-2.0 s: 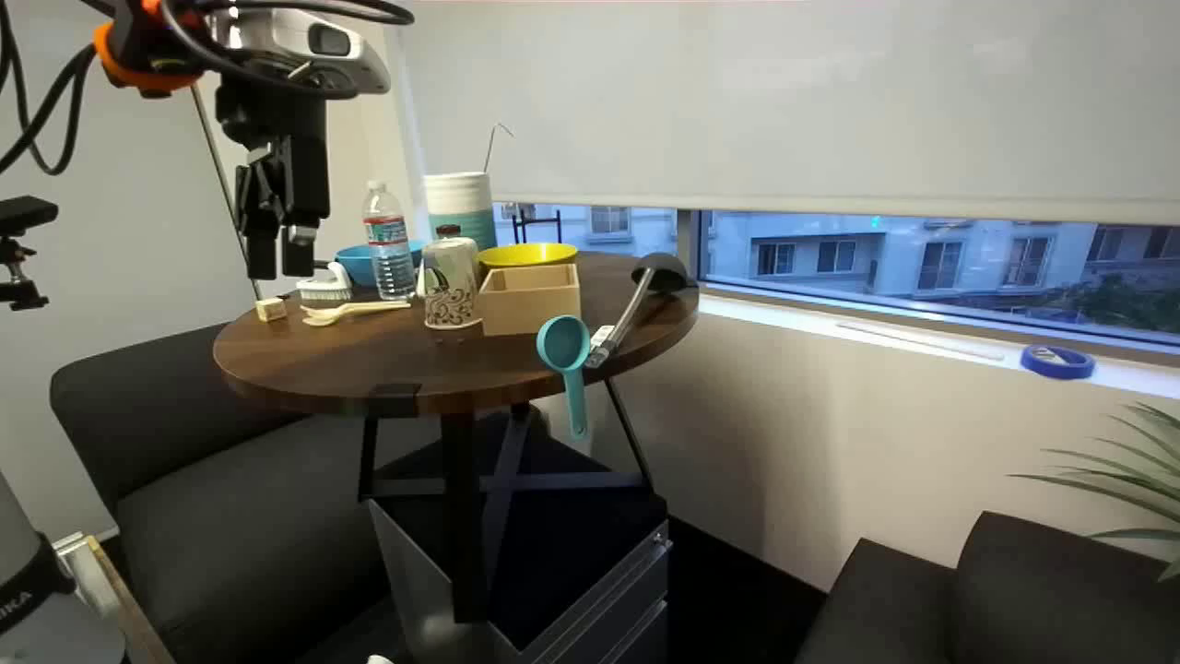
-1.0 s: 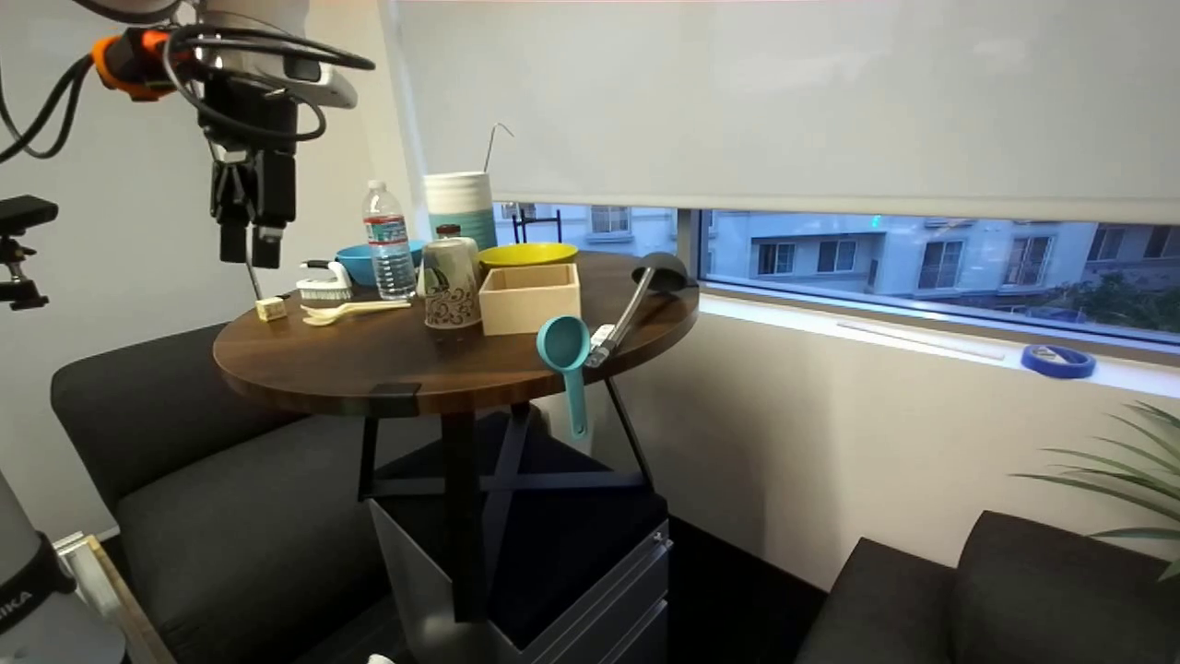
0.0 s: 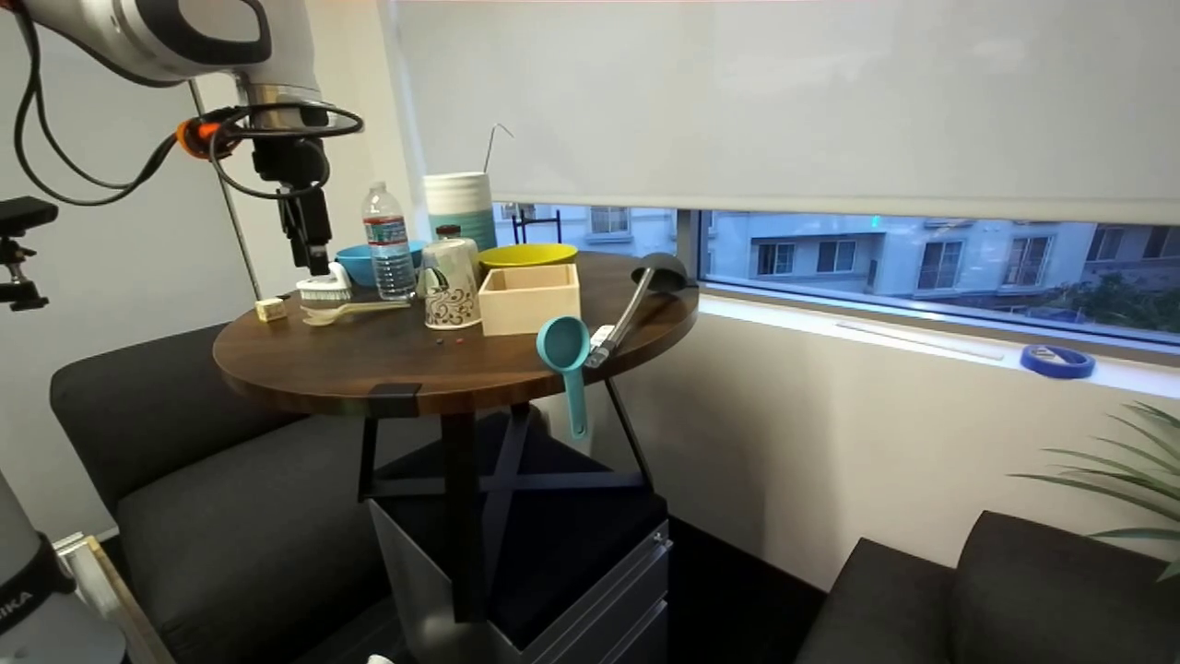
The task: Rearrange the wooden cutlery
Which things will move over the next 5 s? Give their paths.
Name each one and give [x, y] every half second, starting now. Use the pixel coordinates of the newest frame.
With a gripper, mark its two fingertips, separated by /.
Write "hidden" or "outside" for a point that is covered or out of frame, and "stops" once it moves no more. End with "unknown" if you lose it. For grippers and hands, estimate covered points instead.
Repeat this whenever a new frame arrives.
gripper: [321, 273]/[306, 266] [304, 278]/[287, 267] [332, 288]/[311, 276] [347, 314]/[332, 304] [354, 313]/[336, 300] [358, 307]/[346, 297] [358, 307]/[347, 297] stops

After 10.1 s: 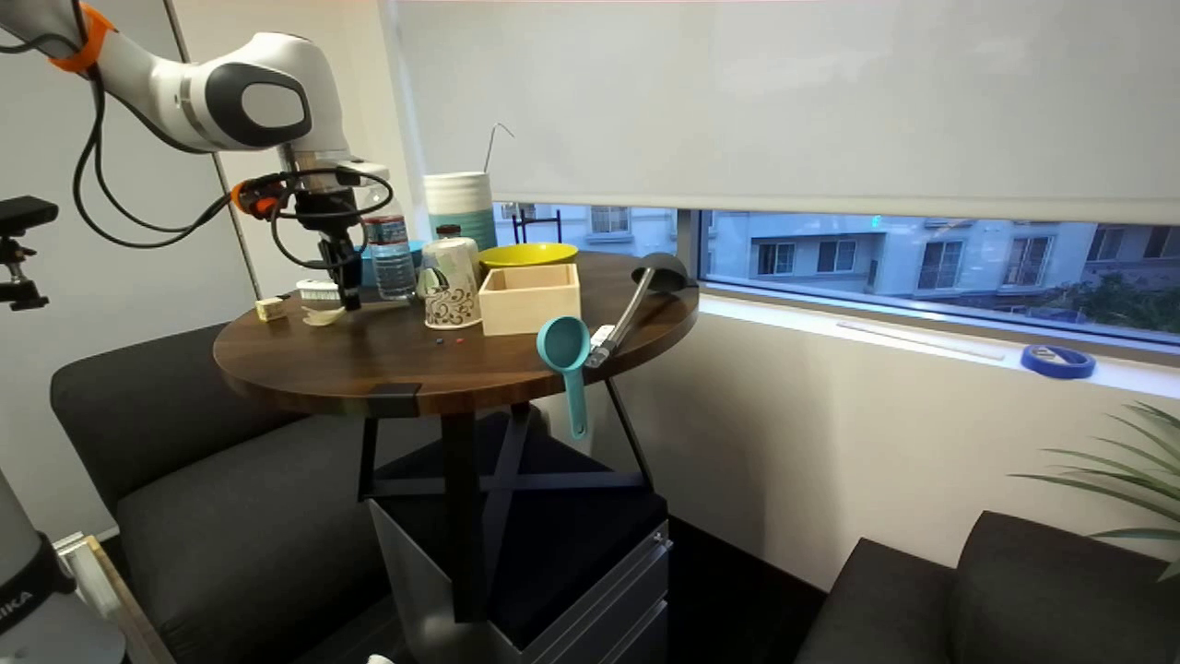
gripper: [353, 308]/[351, 306] [356, 298]/[354, 296] [355, 303]/[353, 300] [344, 325]/[343, 323] [346, 309]/[339, 301] [346, 296]/[334, 286] [341, 312]/[331, 304] [338, 319]/[328, 312] [336, 317]/[329, 312] [338, 311]/[332, 307] [341, 303]/[335, 299]

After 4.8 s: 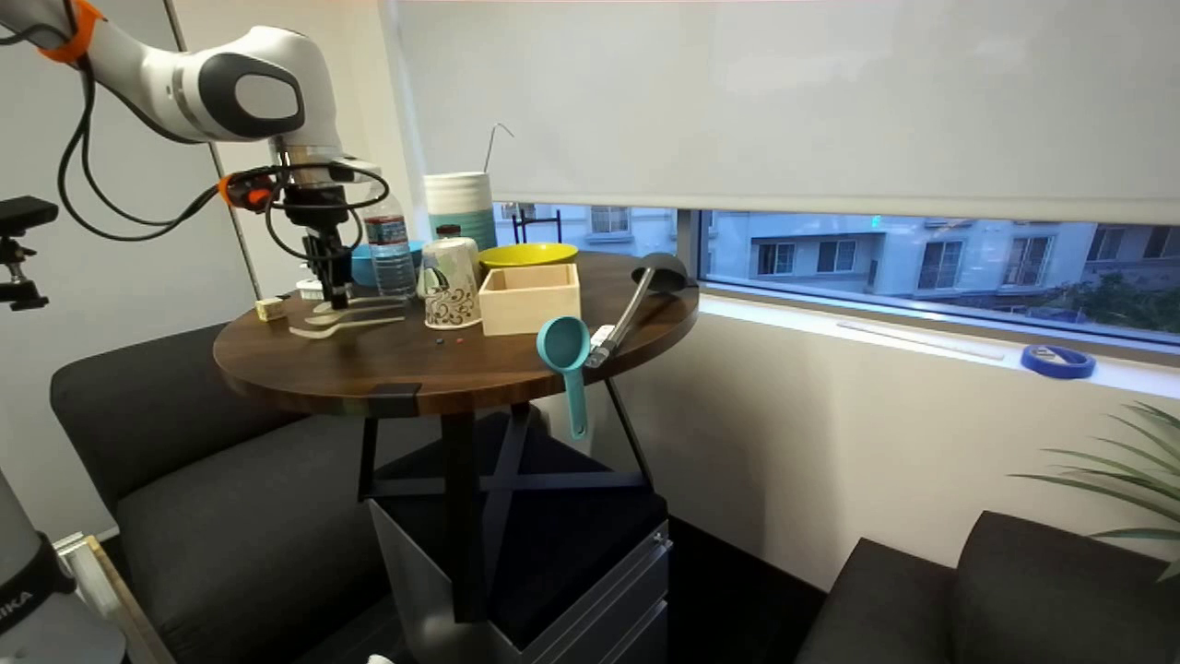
gripper: [341, 308]/[334, 303] [336, 298]/[330, 293] [322, 306]/[318, 301] [319, 316]/[317, 311] [317, 320]/[315, 315] [317, 317]/[315, 311] [317, 316]/[314, 311] [317, 316]/[313, 311] [317, 316]/[313, 311] [318, 316]/[310, 305] [321, 310]/[309, 294]

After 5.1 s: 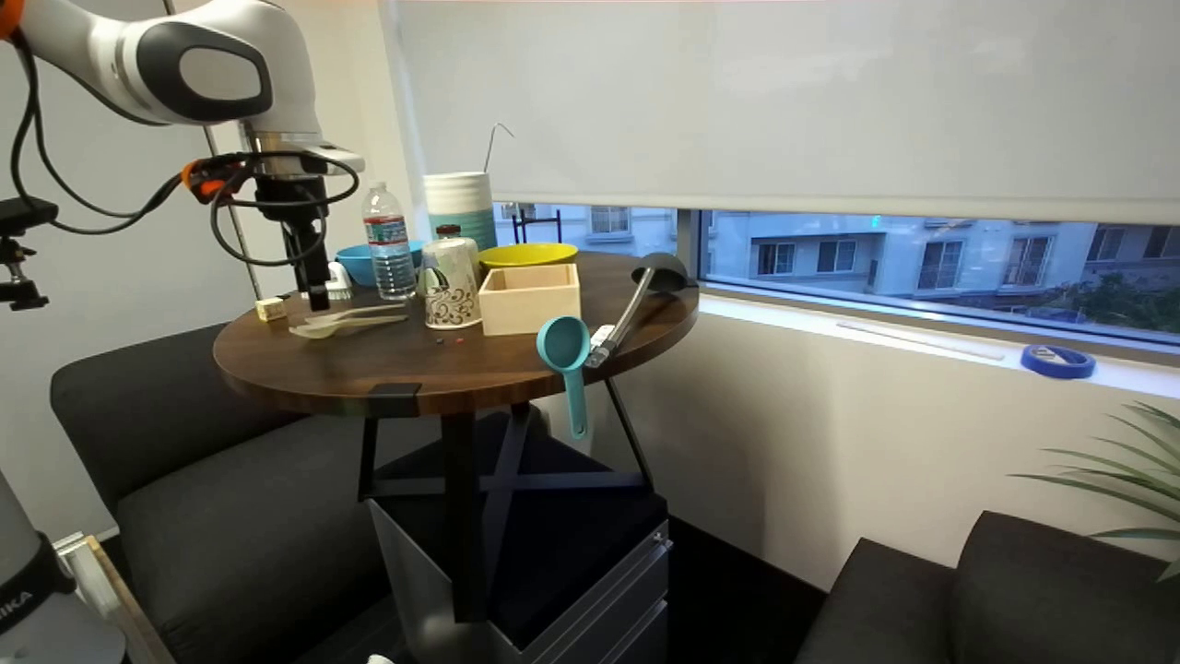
wooden spoon: [352, 314] [352, 314] [352, 314] [352, 314] [352, 313] [352, 309] [349, 293] [341, 287] [334, 296] stops
gripper: [321, 308]/[309, 292] [322, 289]/[307, 275] [326, 305]/[307, 292] [355, 306]/[335, 295] [359, 313]/[348, 307] [360, 310]/[357, 308] [361, 291]/[358, 290] [353, 287]/[350, 285] [341, 300]/[339, 298] stops

